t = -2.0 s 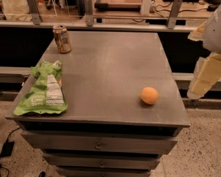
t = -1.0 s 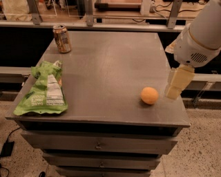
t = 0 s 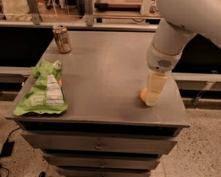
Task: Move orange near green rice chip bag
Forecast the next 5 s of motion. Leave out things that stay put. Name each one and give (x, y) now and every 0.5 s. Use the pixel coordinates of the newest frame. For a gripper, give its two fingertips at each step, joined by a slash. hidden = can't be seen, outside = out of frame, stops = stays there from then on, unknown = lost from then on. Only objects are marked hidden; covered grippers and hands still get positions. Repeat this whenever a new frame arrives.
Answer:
orange: (150, 96) (150, 96) (150, 96) (150, 96) (149, 96) (149, 95) (149, 95) (150, 92) (151, 88) (151, 87) (148, 80)
robot gripper: (150, 104)/(149, 60) (149, 105)/(148, 62) (149, 105)/(148, 63) (148, 106)/(148, 65) (148, 106)/(148, 66) (149, 106)/(149, 67) (149, 107)/(150, 68) (149, 102)/(150, 75) (150, 96)/(150, 82) (149, 95)/(149, 80) (147, 88)/(147, 72)

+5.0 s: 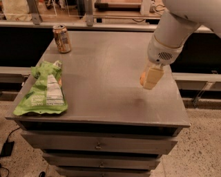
orange: (148, 80) (125, 76) (102, 72) (85, 69) (78, 65) (72, 61) (70, 60) (76, 64) (81, 68) (81, 73) (80, 74)
robot gripper: (147, 88)/(147, 72) (125, 85)/(124, 68) (103, 82)/(102, 65) (86, 78)/(84, 61) (79, 74)/(77, 57) (73, 70)/(71, 52) (71, 69)/(69, 52) (75, 73)/(74, 55) (80, 77)/(79, 59) (80, 82)/(80, 65) (79, 83)/(79, 66)

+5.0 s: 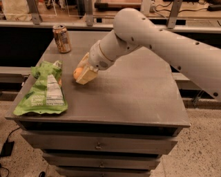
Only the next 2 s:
orange: (80, 74) (79, 75) (73, 73) (79, 74) (77, 77)
robot gripper: (79, 83)/(79, 66) (81, 91)/(81, 57) (82, 93)/(82, 53) (84, 91)/(83, 51) (90, 86)/(88, 46)

